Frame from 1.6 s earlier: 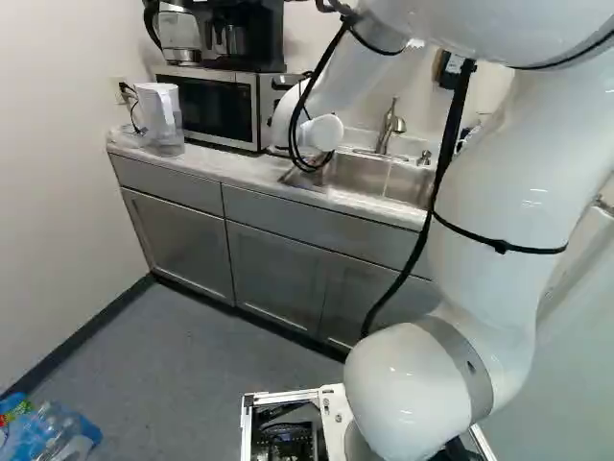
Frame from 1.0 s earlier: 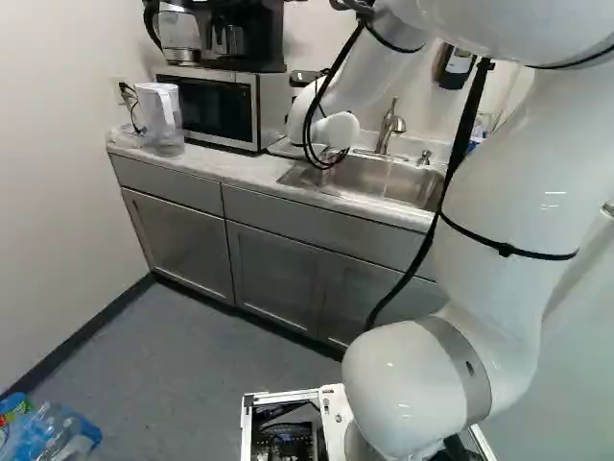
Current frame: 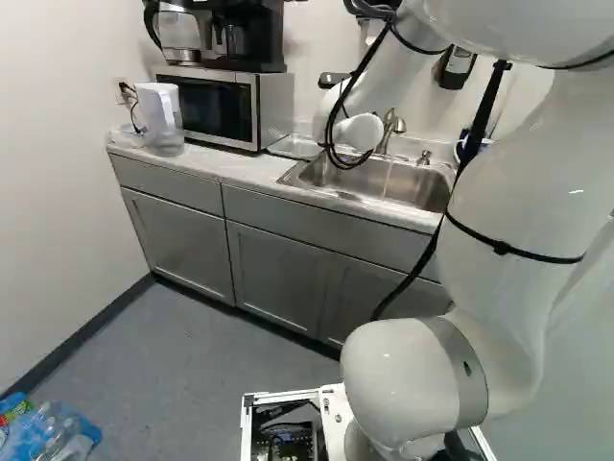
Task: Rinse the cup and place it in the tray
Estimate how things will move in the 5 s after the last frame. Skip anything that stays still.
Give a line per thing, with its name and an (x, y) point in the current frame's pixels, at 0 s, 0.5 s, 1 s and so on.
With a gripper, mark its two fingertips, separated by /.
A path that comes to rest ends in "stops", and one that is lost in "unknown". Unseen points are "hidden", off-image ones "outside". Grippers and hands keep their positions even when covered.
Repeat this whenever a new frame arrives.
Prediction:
black cup: (328, 128) (340, 137) (352, 147) (364, 158) (375, 170) (380, 174) (384, 176) stops
robot gripper: (319, 124)/(339, 127) (331, 133)/(351, 136) (343, 142)/(363, 145) (354, 154)/(374, 157) (365, 165)/(385, 168) (370, 168)/(390, 171) (374, 170)/(394, 173) stops

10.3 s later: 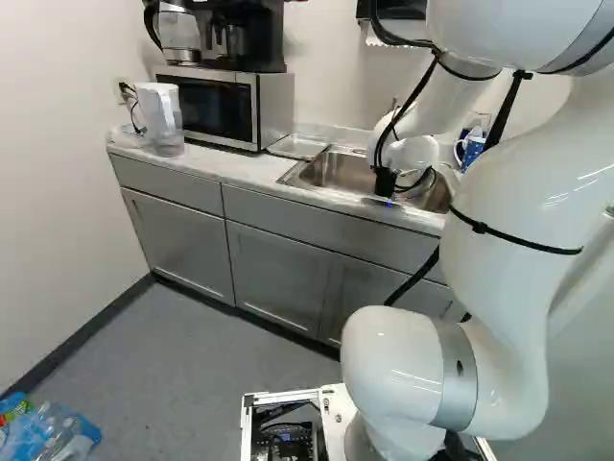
black cup: (386, 177) (386, 177) (379, 176) (367, 166) (356, 156) (350, 147) (347, 140) (348, 133) (349, 128) stops
robot gripper: (376, 171)/(396, 174) (376, 171)/(396, 174) (369, 170)/(390, 173) (358, 160)/(378, 163) (346, 151)/(366, 154) (340, 142)/(360, 145) (337, 133)/(357, 136) (338, 126)/(358, 129) (339, 120)/(360, 123) stops

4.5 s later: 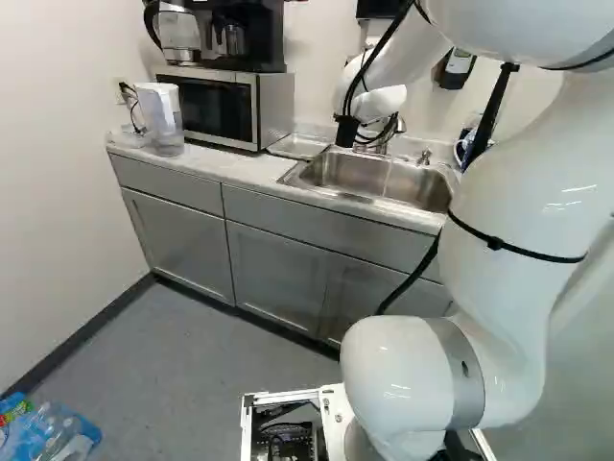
robot gripper: (339, 118)/(360, 123) (342, 117)/(358, 126) (345, 116)/(357, 130) (348, 114)/(356, 134) (350, 114)/(352, 134) (351, 114)/(350, 134) stops

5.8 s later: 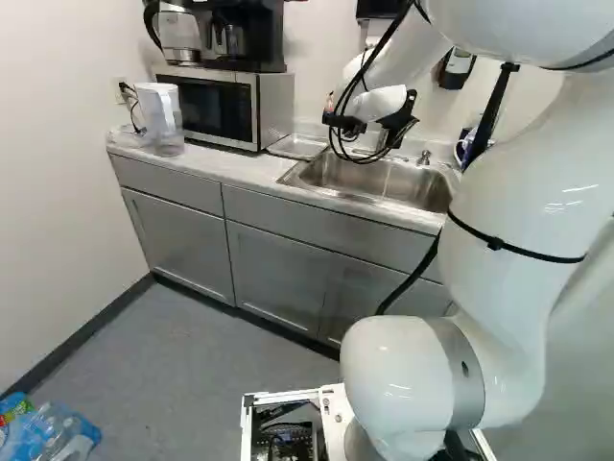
black cup: (343, 122) (343, 123) (344, 124) (345, 124) (345, 125) (345, 126) (347, 127) (348, 128) (343, 126) (333, 125) (320, 125)
robot gripper: (353, 114)/(346, 134) (352, 113)/(348, 134) (351, 114)/(350, 134) (348, 114)/(353, 133) (345, 114)/(355, 131) (342, 115)/(357, 129) (340, 117)/(359, 126) (339, 119)/(359, 124) (333, 119)/(354, 122) (323, 117)/(344, 120) (309, 118)/(330, 121)

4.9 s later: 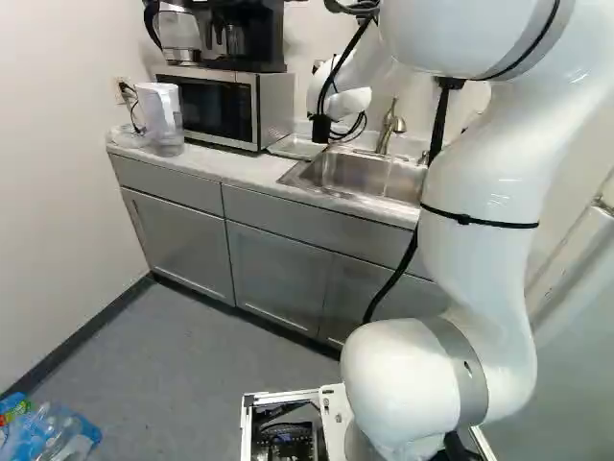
black cup: (322, 124) (310, 128) (305, 132) stops
robot gripper: (312, 117)/(333, 120) (299, 122)/(320, 125) (296, 126)/(316, 129) (292, 127)/(317, 130) (289, 126)/(320, 129) (287, 120)/(323, 124) (288, 111)/(324, 115) (290, 102)/(327, 106) (298, 96)/(336, 100) (311, 92)/(349, 96) (325, 86)/(364, 90)

